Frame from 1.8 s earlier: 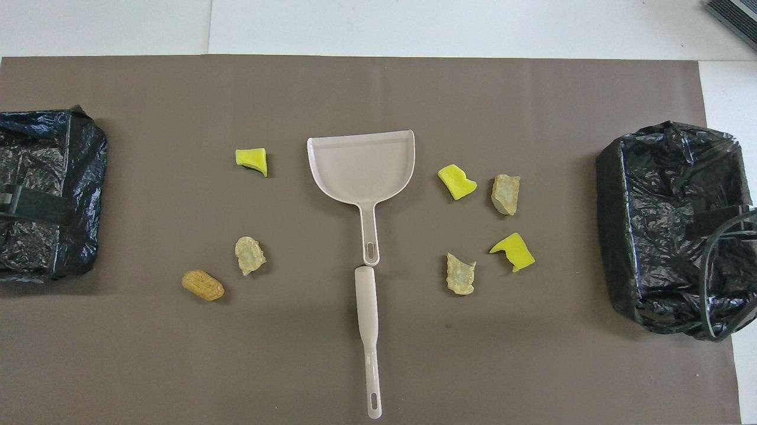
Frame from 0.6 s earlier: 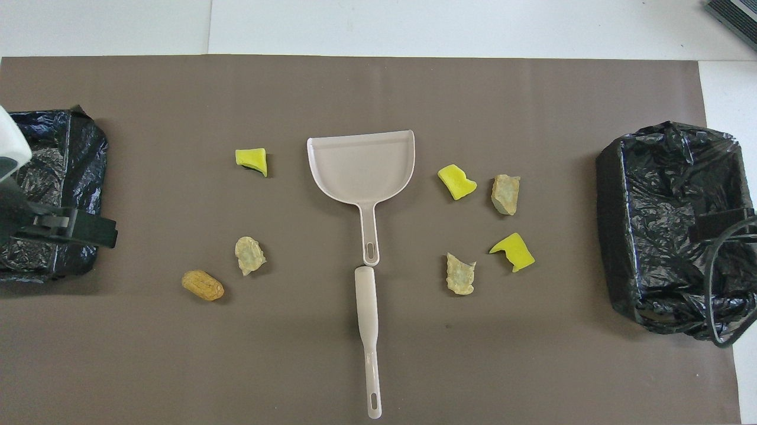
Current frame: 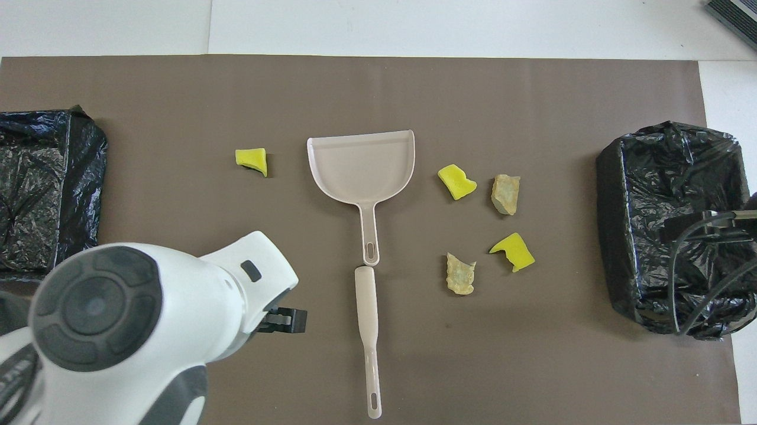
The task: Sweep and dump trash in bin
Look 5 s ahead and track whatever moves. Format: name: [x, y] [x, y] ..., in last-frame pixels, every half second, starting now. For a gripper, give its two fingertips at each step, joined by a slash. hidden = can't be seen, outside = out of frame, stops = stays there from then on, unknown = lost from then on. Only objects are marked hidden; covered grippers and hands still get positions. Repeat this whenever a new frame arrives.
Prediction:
beige hand brush: [369, 339] [369, 339] [369, 339] [369, 339] [368, 338] [342, 333] [307, 333] [252, 342] [206, 329] [176, 293] [180, 240]
pale oval food scrap: hidden [250, 255] [250, 255] [250, 255] [250, 255] [250, 255] [250, 255] [250, 255] [250, 255] [253, 244] [262, 218]
orange-brown nugget: hidden [202, 284] [202, 284] [202, 284] [202, 284] [202, 284] [202, 284] [202, 284] [202, 284] [205, 267] [211, 224]
robot's left gripper: [281, 315]/[218, 308] [356, 352]/[303, 346] [390, 368]/[343, 364] [391, 369]/[352, 366] [384, 375]/[362, 373] [378, 377]/[365, 376] [293, 374]/[279, 368] [217, 395]/[207, 383] [146, 359]/[142, 346] [123, 315]/[122, 301] [134, 255]/[132, 241]
robot's right gripper: [729, 234]/[665, 234] [715, 245]/[654, 246] [716, 246]/[655, 250] [717, 247]/[656, 252] [717, 249]/[656, 253] [717, 249]/[656, 253] [715, 247]/[654, 252] [589, 227]/[532, 232] [468, 224]/[419, 220] [397, 228]/[352, 223] [389, 233]/[345, 230]

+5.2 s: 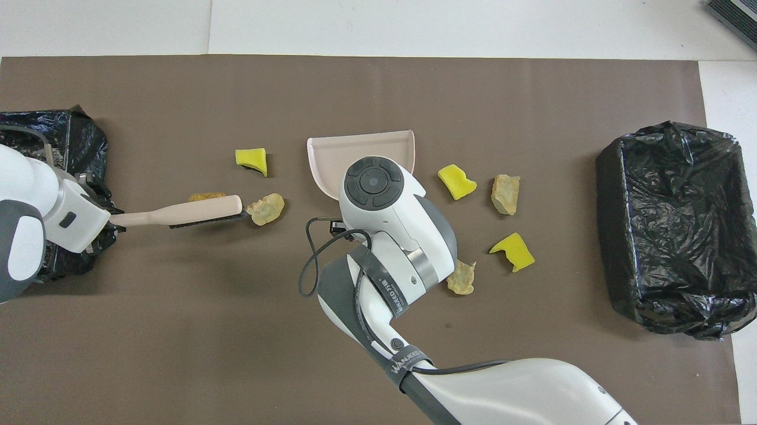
beige dustpan: [363, 181] [370, 175] [382, 167] [369, 207] [357, 232] [346, 242] [333, 249] [331, 248] [331, 248] [331, 248] [349, 225]
beige hand brush: [174, 215] [174, 167] [180, 123] [182, 174] [188, 211] [174, 224] [179, 239] [237, 247] [286, 286] [287, 286] [261, 241]
small yellow sponge wedge: [252, 161] [252, 161] [252, 161] [257, 171] [261, 187] [261, 189] [261, 188] [268, 186] [292, 200] [299, 203] [321, 179]
pale oval food scrap: [265, 209] [260, 197] [260, 199] [260, 199] [264, 209] [263, 210] [266, 209] [286, 206] [319, 218] [330, 226] [349, 205]
orange-brown nugget: [209, 203] [211, 194] [209, 193] [213, 199] [222, 222] [224, 226] [230, 224] [266, 227] [320, 255] [337, 263] [354, 242]
robot's left gripper: [120, 230]/[118, 216] [123, 175]/[120, 161] [141, 139]/[135, 127] [148, 195]/[143, 183] [160, 243]/[152, 232] [159, 257]/[146, 254] [174, 276]/[160, 276] [238, 278]/[225, 276] [291, 328]/[278, 325] [280, 339]/[265, 336] [260, 276]/[246, 274]
robot's right gripper: [387, 236]/[352, 235] [383, 239]/[368, 239] [412, 221]/[396, 226] [433, 240]/[422, 253] [430, 246]/[426, 261] [409, 249]/[406, 264] [399, 253]/[396, 269] [399, 252]/[396, 267] [399, 252]/[396, 267] [399, 252]/[396, 267] [419, 233]/[414, 248]

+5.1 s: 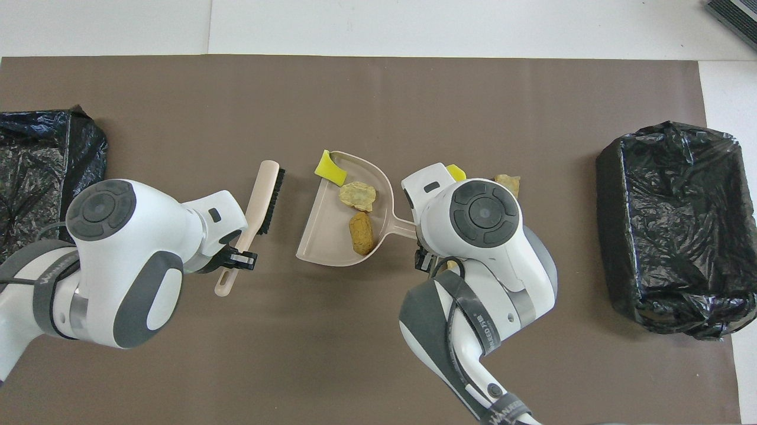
beige dustpan: [356, 215] [396, 190] [505, 166] [648, 190] [714, 212] [732, 212] [731, 207] [750, 203] [660, 175] [524, 155] [408, 156]
beige hand brush: [253, 224] [233, 217] [263, 263] [337, 345] [367, 386] stops
small yellow sponge wedge: [330, 169] [364, 142] [465, 114] [596, 144] [654, 172] [650, 183] stops
pale oval food scrap: [357, 196] [393, 170] [496, 145] [632, 170] [687, 196] [671, 207] [642, 205] [655, 209] stops
orange-brown nugget: [361, 233] [398, 209] [503, 188] [646, 213] [700, 238] [669, 249] [644, 257] stops
robot's left gripper: [244, 261]/[231, 259] [220, 249]/[207, 246] [261, 294]/[246, 293] [348, 388]/[333, 389] outside outside [383, 421]/[348, 419] [339, 361]/[284, 356] [223, 268]/[160, 266] [137, 223]/[66, 217] [111, 211]/[39, 201]
robot's right gripper: [428, 225]/[423, 241] [468, 200]/[462, 217] [585, 171]/[581, 190] [746, 192]/[744, 211] outside outside outside outside outside [571, 193]/[554, 208] [426, 207]/[408, 211]

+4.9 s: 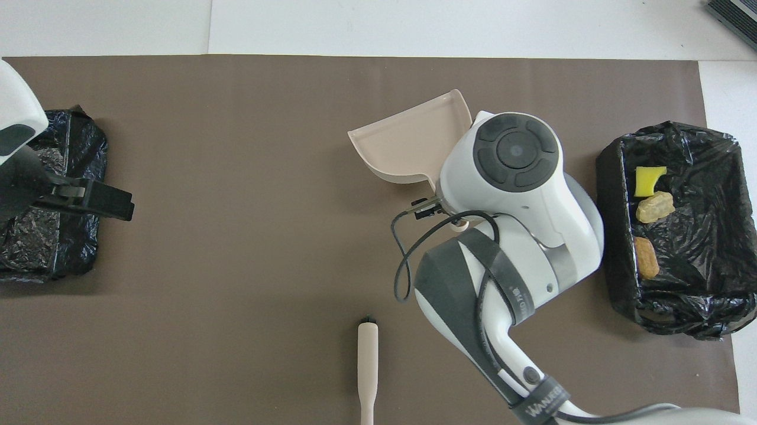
beige dustpan: [423, 149] [368, 174] [365, 187] stops
robot's left gripper: [125, 210]/[54, 202] [86, 223]/[13, 212] [86, 227]/[13, 217] [83, 226]/[10, 216] [81, 224]/[8, 215] [83, 210]/[10, 201] [173, 197]/[111, 183] [284, 208]/[231, 199] [352, 238]/[304, 231] [373, 235]/[329, 233] [379, 229]/[338, 228]
robot's right gripper: [454, 199]/[437, 205] [381, 225]/[363, 225] [370, 239]/[353, 238] [367, 245]/[351, 245] [376, 242]/[347, 245] [419, 241]/[371, 243] [406, 357]/[351, 363] outside outside outside outside

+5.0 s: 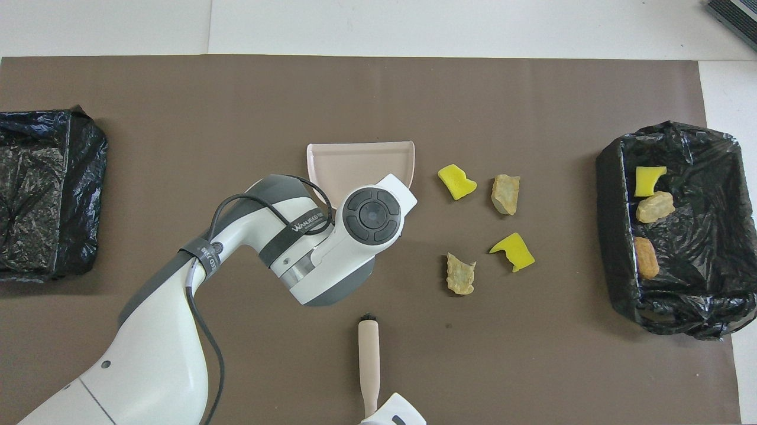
beige dustpan: [362, 190] [359, 189] [345, 187] [353, 215] [375, 253] [385, 273] [382, 271] [379, 268] [374, 256] [366, 233] [360, 217]
beige hand brush: [370, 387] [408, 376] [489, 329] [537, 293] [539, 285] [519, 289] [476, 293] [443, 291] [502, 246] [517, 219] [512, 208]
angular yellow sponge piece: [513, 251] [513, 251] [513, 251] [512, 251] [509, 251] [487, 255] [440, 258] [398, 259] [402, 245] [394, 221] [387, 205]
tan blocky food scrap: [505, 194] [505, 194] [505, 194] [505, 194] [505, 194] [505, 194] [505, 194] [505, 194] [504, 194] [502, 197] [486, 208]
jagged tan food scrap: [460, 274] [460, 274] [460, 274] [460, 274] [460, 274] [460, 274] hidden hidden [393, 267] [385, 243] [378, 228]
robot's left gripper: [379, 229]/[339, 228] [366, 226]/[351, 226] [326, 227]/[312, 219] [312, 249]/[304, 235] [320, 272]/[317, 257] [339, 288]/[337, 273] [338, 290]/[335, 275] [332, 285]/[330, 270] [328, 279]/[324, 264] [322, 258]/[317, 244] [311, 232]/[307, 218]
robot's right gripper: outside outside [496, 402]/[481, 402] [580, 330]/[565, 332] [574, 316]/[561, 319] [534, 329]/[522, 331] [459, 349]/[447, 351] [458, 340]/[445, 342] [545, 277]/[532, 281] [576, 216]/[565, 222] [532, 240]/[521, 245]

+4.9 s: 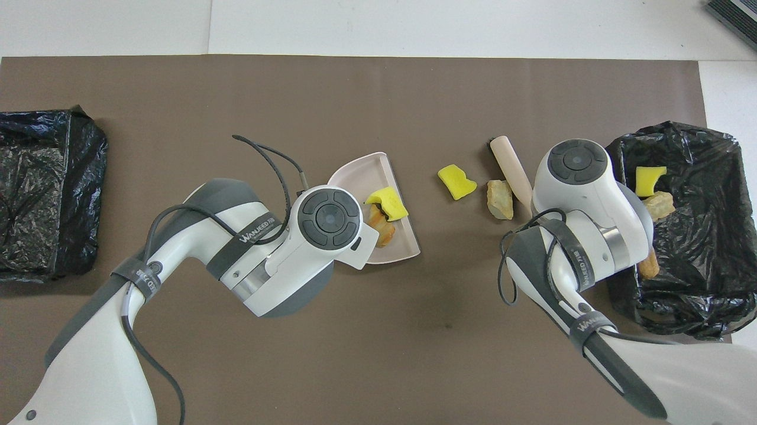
beige dustpan: [361, 216] [358, 221] [352, 230] [352, 235] [348, 237] [322, 227] [202, 212] [87, 201] [5, 197] [0, 189] hidden
beige hand brush: [529, 199] [469, 232] [404, 268] [404, 271] [438, 260] [457, 254] [423, 289] [388, 328] [382, 349] [379, 341] [378, 341]
yellow sponge chunk: [457, 181] [435, 183] [375, 203] [370, 205] [369, 206] [343, 196] [225, 178] [111, 163] [4, 162] hidden hidden
angular yellow sponge piece: [388, 203] [384, 211] [364, 223] [359, 229] [350, 230] [322, 220] [203, 207] [90, 197] hidden hidden [2, 216]
tan blocky food scrap: [500, 199] [449, 229] [382, 263] [377, 268] [379, 268] [353, 261] [236, 245] [125, 233] [7, 233] hidden [4, 242]
jagged tan food scrap: [380, 226] [375, 234] hidden hidden [343, 260] [313, 251] [198, 239] [88, 230] hidden hidden [38, 242]
robot's left gripper: [313, 234]/[309, 220] [309, 234]/[306, 220] [306, 241]/[305, 226] [304, 243]/[303, 228] [298, 241]/[298, 226] [268, 228]/[270, 213] [164, 215]/[164, 198] [16, 222]/[13, 204] outside outside outside
robot's right gripper: [548, 231]/[537, 236] [485, 268]/[474, 271] [417, 312]/[405, 314] [417, 314]/[406, 316] [460, 302]/[449, 307] [496, 300]/[483, 304] [464, 344]/[450, 345] [395, 391]/[381, 391] [393, 403]/[380, 403] [387, 390]/[374, 390] [387, 390]/[374, 390]

